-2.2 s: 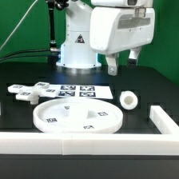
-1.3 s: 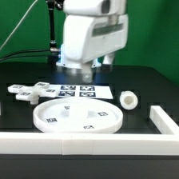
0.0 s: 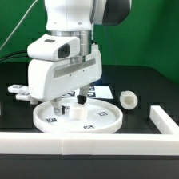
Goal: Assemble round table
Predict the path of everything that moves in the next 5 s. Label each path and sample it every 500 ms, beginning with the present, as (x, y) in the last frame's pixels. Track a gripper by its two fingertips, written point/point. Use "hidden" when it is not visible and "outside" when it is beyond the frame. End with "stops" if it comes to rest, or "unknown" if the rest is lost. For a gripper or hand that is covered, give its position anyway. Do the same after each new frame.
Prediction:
white round tabletop: (78, 116) (78, 116) (78, 116) (78, 116) (79, 116) (88, 119) (103, 122) (112, 122) stops
gripper: (61, 114)/(79, 104) (68, 101)/(84, 91) (69, 113)/(85, 102) (69, 120)/(85, 108) (72, 117)/(82, 110) (80, 120)/(88, 113) (101, 125)/(108, 117) (107, 124)/(114, 116) (104, 124)/(115, 112) (98, 95)/(116, 89) (98, 95)/(119, 90)

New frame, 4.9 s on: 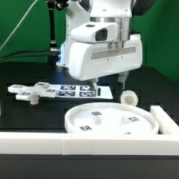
white cylindrical table leg: (129, 99) (129, 99) (129, 99) (129, 99) (129, 99) (129, 99) (129, 98) (129, 92) (129, 84) (128, 78) (128, 76)
gripper: (99, 95)/(117, 90) (106, 89)/(132, 88) (116, 89)/(143, 89) (117, 91)/(144, 91) (116, 91)/(142, 91) (118, 96)/(144, 96) (118, 101)/(144, 101) (123, 102)/(139, 102) (121, 82)/(137, 81) (121, 85)/(138, 85) (120, 79)/(138, 77)

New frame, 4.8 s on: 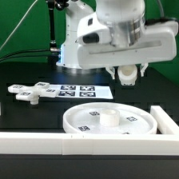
white cylindrical table leg: (128, 74) (128, 79) (122, 79) (119, 80) (117, 82) (114, 86) (111, 91) (109, 96) stops
gripper: (119, 79)/(137, 77) (119, 81)/(137, 79) (111, 76)/(131, 73) (108, 75)/(128, 74) (108, 76)/(128, 75) (105, 79)/(126, 79) (101, 85)/(121, 85) (100, 91)/(120, 91) (95, 90)/(125, 90) (96, 74)/(128, 73) (96, 79)/(128, 77)

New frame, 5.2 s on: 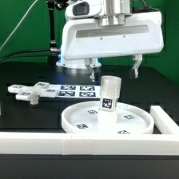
white round tabletop: (108, 121) (108, 121) (108, 121) (109, 121) (111, 121) (111, 121) stops
white cylindrical table leg: (110, 96) (110, 96) (110, 96) (109, 96) (111, 97) (111, 97) (113, 99) stops
gripper: (99, 80)/(130, 78) (101, 81)/(131, 78) (96, 84)/(126, 80) (100, 85)/(119, 83) (102, 85)/(121, 83) (104, 84)/(121, 85) (105, 84)/(117, 86) (110, 84)/(113, 88) (111, 84)/(116, 90) (104, 85)/(123, 88) (101, 86)/(129, 85)

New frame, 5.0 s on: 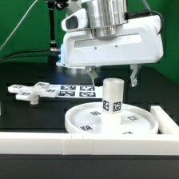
gripper: (101, 86)/(129, 85) (100, 87)/(131, 84) (101, 90)/(128, 84) (110, 90)/(128, 84) (113, 93)/(123, 85) (116, 94)/(115, 86) (116, 95)/(107, 86) (113, 93)/(108, 87) (108, 93)/(110, 87) (105, 92)/(114, 88) (102, 92)/(118, 89)

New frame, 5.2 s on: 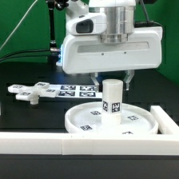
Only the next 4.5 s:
gripper: (102, 92)/(120, 90) (103, 91)/(122, 90) (105, 90)/(122, 91) (112, 88)/(123, 92) (109, 87)/(127, 94) (104, 90)/(131, 93) (102, 89)/(134, 88) (103, 92)/(131, 87) (109, 94)/(128, 87) (113, 97)/(120, 87)

